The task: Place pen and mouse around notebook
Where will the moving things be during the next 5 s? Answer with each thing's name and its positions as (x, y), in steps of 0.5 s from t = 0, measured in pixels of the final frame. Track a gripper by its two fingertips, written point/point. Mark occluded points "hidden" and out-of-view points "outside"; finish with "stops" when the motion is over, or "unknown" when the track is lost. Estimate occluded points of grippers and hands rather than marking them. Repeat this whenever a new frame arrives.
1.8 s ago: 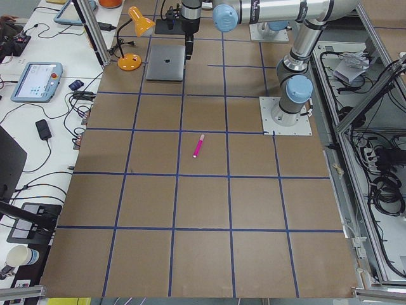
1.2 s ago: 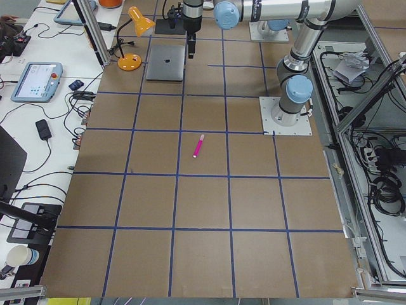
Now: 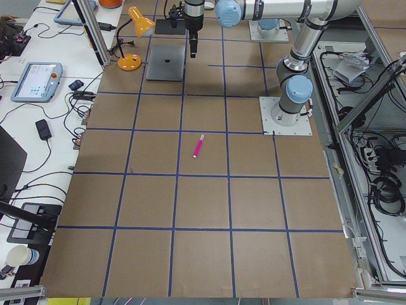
white computer mouse: (205, 4) hidden hidden hidden hidden (204, 4) (190, 8) (176, 13) (167, 18) (169, 21) (170, 24)
robot's left gripper: (193, 58)/(192, 45) (193, 60)/(191, 48) (194, 61)/(192, 47) (196, 79)/(194, 65) (202, 105)/(201, 90) (205, 131)/(201, 115) (207, 146)/(200, 130) (207, 154)/(198, 140) (203, 153)/(191, 140) (199, 154)/(187, 143) (200, 157)/(189, 147)
robot's right gripper: outside outside (206, 3)/outside (207, 8)/(207, 1) (207, 10)/(207, 5) (205, 8)/(206, 3) (192, 2)/outside (172, 12)/(172, 7) (168, 23)/(169, 18) (172, 28)/(172, 23) (172, 27)/(172, 20)

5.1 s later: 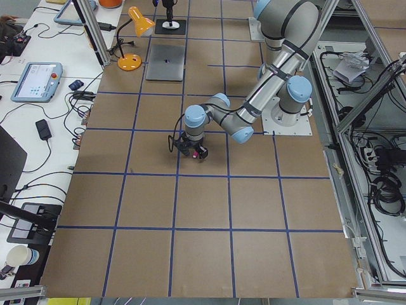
pink pen: (199, 146) (199, 146) (199, 146) (199, 146) (199, 146) (200, 147) (202, 131) (204, 109) (205, 86) (203, 77) (199, 71)
robot's left gripper: (201, 157)/(189, 147) (201, 154)/(189, 144) (200, 152)/(189, 143) (201, 152)/(191, 143) (201, 151)/(195, 146) (200, 150)/(198, 148) (201, 139)/(198, 137) (203, 110)/(201, 108) (205, 88)/(203, 86) (203, 77)/(200, 76) (198, 70)/(195, 69)
robot's right gripper: (172, 27)/(172, 19) (178, 11)/(178, 3) outside outside outside stops

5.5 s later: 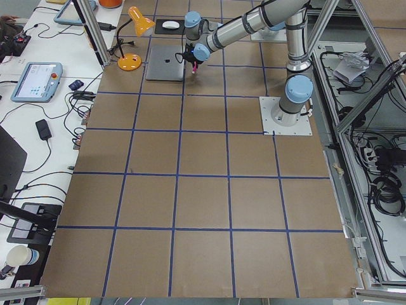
robot's left gripper: (197, 68)/(194, 68) (197, 69)/(195, 69) (198, 69)/(195, 69) (199, 69)/(197, 69) (202, 68)/(197, 68) (205, 66)/(200, 65) (205, 62)/(192, 60) (199, 70)/(187, 62) (197, 80)/(189, 68) (195, 70)/(190, 56) (188, 54)/(186, 42)

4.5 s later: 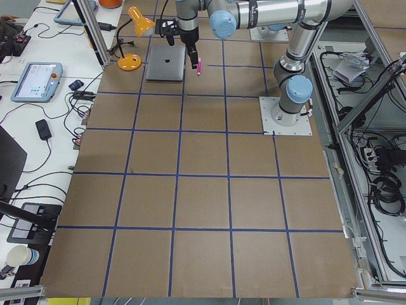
robot's left gripper: (194, 68)/(190, 55) (188, 54)/(186, 42) (186, 52)/(185, 39) stops

